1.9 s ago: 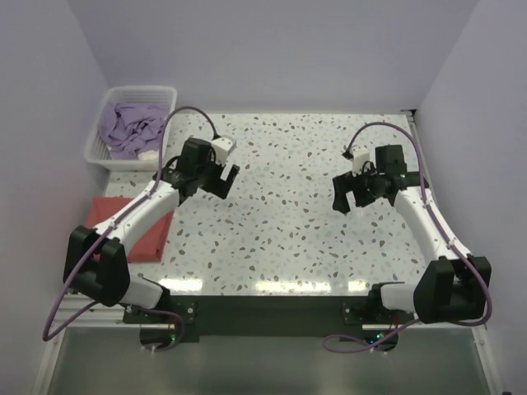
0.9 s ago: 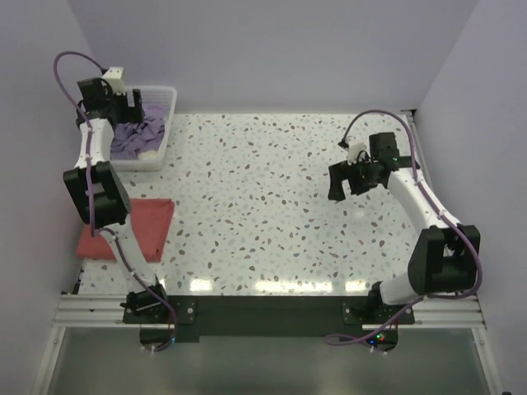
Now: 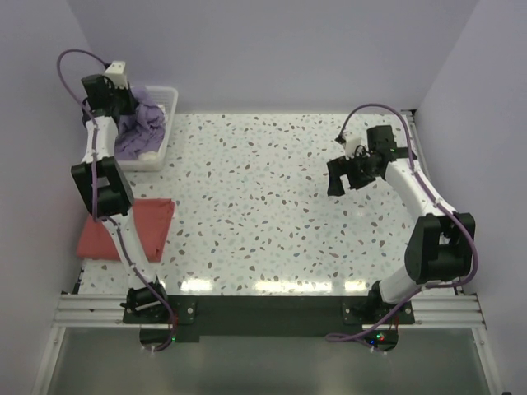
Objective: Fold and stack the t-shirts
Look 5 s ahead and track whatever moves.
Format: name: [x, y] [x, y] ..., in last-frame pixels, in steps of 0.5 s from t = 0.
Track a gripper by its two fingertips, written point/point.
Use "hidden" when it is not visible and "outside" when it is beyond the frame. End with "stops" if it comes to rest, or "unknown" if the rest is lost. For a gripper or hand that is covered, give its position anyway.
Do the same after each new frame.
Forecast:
purple t-shirt: [137, 127] [159, 65] [273, 169] [296, 212] [296, 213] [296, 213] [295, 202] [294, 192] stops
robot's left gripper: [136, 101]/[136, 101] [148, 12]/[149, 12] [195, 99]/[212, 107] [211, 178]/[226, 189] [232, 174]/[247, 185] [229, 181]/[242, 191] [210, 196]/[210, 196] [202, 213]/[212, 216] [216, 197]/[225, 203] [216, 194]/[225, 201] [228, 197]/[235, 207]
robot's right gripper: [329, 193]/[349, 184] [330, 188]/[351, 176] [332, 190]/[353, 177] [338, 203]/[358, 191] [348, 221]/[367, 210] [349, 237]/[363, 226] [361, 230]/[361, 230] [346, 158]/[356, 149] [336, 229]/[341, 216] [329, 259]/[331, 246] [332, 247]/[332, 247]

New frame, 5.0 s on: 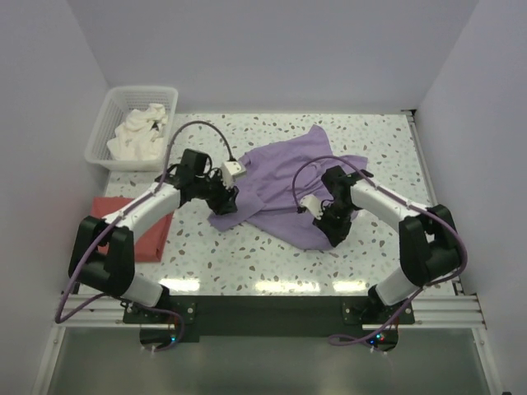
purple t-shirt: [294, 190] [293, 188] [290, 188] [288, 189] [287, 190] [287, 190] [287, 189] [282, 178] [278, 164] [267, 118] [269, 142]
robot's left gripper: [231, 199]/[237, 209] [229, 219]/[230, 223] [191, 191]/[191, 191] [177, 222]/[181, 224] [170, 176]/[180, 183] [174, 185]/[185, 195] [177, 194]/[185, 200] [186, 193]/[186, 193] [179, 116]/[179, 116] [143, 52]/[143, 52] [39, 47]/[39, 47]
robot's right gripper: [333, 245]/[333, 245] [335, 239]/[335, 239] [354, 231]/[354, 231] [370, 233]/[370, 233] [370, 232]/[370, 231] [370, 230]/[370, 230] [369, 230]/[370, 230] [369, 224]/[369, 223] [381, 166]/[382, 165] [428, 94]/[429, 94] outside

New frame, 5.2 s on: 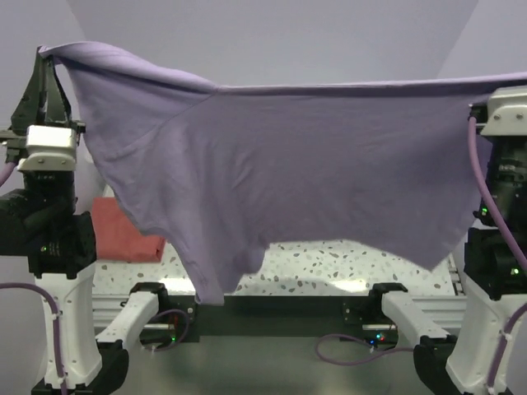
purple t-shirt: [272, 163] [276, 179] [281, 196] [284, 206] [285, 209] [288, 215] [290, 221] stops
robot's left gripper: [44, 44]/[44, 44] [177, 115]/[177, 115] [215, 117]/[215, 117] [213, 118]/[213, 118] [211, 126]/[211, 126] [206, 161]/[206, 161] [217, 202]/[217, 202] [219, 185]/[219, 185] [214, 213]/[214, 213] [212, 212]/[212, 212] [210, 209]/[210, 209]
robot's right gripper: outside [393, 132]/[393, 132] [364, 138]/[364, 138] [363, 126]/[363, 126] [369, 137]/[369, 137] [378, 145]/[378, 145] [377, 154]/[377, 154] [378, 154]/[378, 154] [379, 168]/[379, 168] [380, 170]/[380, 170] [385, 170]/[385, 170]

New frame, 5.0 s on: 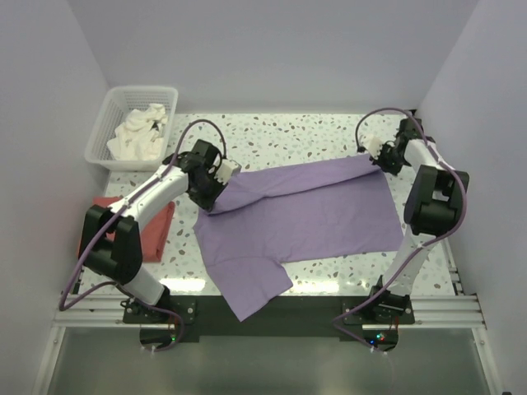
robot's left gripper: [210, 210]/[210, 210] [209, 210]/[211, 211] [213, 189]/[221, 196] [231, 197]/[239, 201] [245, 201]/[246, 202] [250, 209]/[253, 212] [203, 167]/[208, 168] [197, 174]/[201, 175] [199, 176]/[203, 177] [194, 178]/[194, 178] [192, 171]/[196, 171]
robot's right gripper: [385, 170]/[385, 170] [384, 180]/[386, 174] [384, 161]/[388, 153] [362, 171]/[366, 166] [363, 173]/[366, 169] [363, 172]/[367, 167] [354, 167]/[357, 163] [356, 164]/[359, 161] [359, 163]/[361, 161] [359, 161]/[360, 160] [357, 159]/[359, 157]

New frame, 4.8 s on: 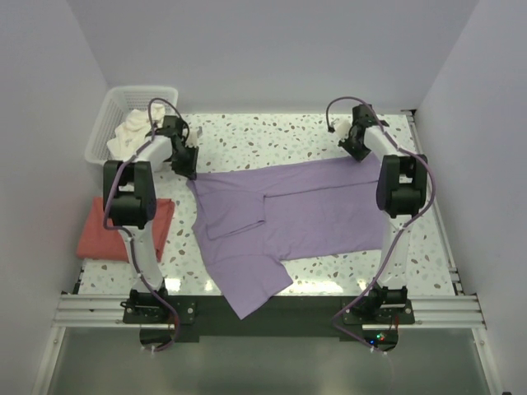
purple t-shirt: [287, 221] [287, 221] [284, 214] [278, 204] [278, 200] stops
robot's left gripper: [192, 177]/[196, 177] [202, 171]/[205, 173] [202, 187]/[204, 188] [200, 166]/[200, 166] [202, 152]/[208, 154] [194, 161]/[205, 175] [200, 215]/[205, 228] [200, 214]/[205, 227] [201, 228]/[205, 240] [205, 241]/[207, 253] [208, 247]/[208, 247]
robot's right gripper: [358, 160]/[360, 159] [360, 152]/[362, 150] [363, 163]/[365, 161] [364, 161]/[365, 160] [358, 152]/[362, 147] [364, 188]/[376, 167] [378, 239]/[381, 231] [375, 239]/[378, 231] [379, 238]/[380, 236] [378, 233]/[378, 233] [378, 232]/[378, 232]

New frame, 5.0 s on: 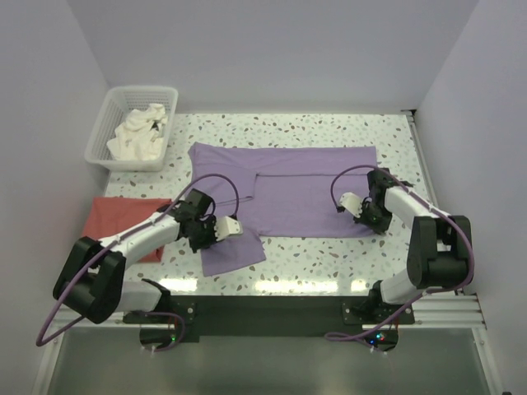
purple t-shirt: [278, 199] [278, 201] [280, 192] [282, 183] stops
robot's left gripper: [208, 247]/[208, 247] [205, 246]/[205, 246] [206, 199]/[206, 199] [214, 168]/[214, 168] [212, 162]/[212, 162] [211, 165]/[211, 165] [212, 165]/[212, 165] [212, 164]/[212, 164] [191, 159]/[197, 163] [190, 201]/[195, 203] [189, 205]/[191, 206]
robot's right gripper: [378, 232]/[378, 232] [383, 235]/[383, 234] [384, 212]/[384, 212] [382, 193]/[382, 192] [377, 182]/[378, 182] [377, 178]/[377, 178] [374, 178]/[374, 178] [374, 182]/[374, 180] [371, 178]/[376, 170] [365, 208]/[370, 203] [369, 210]/[373, 206]

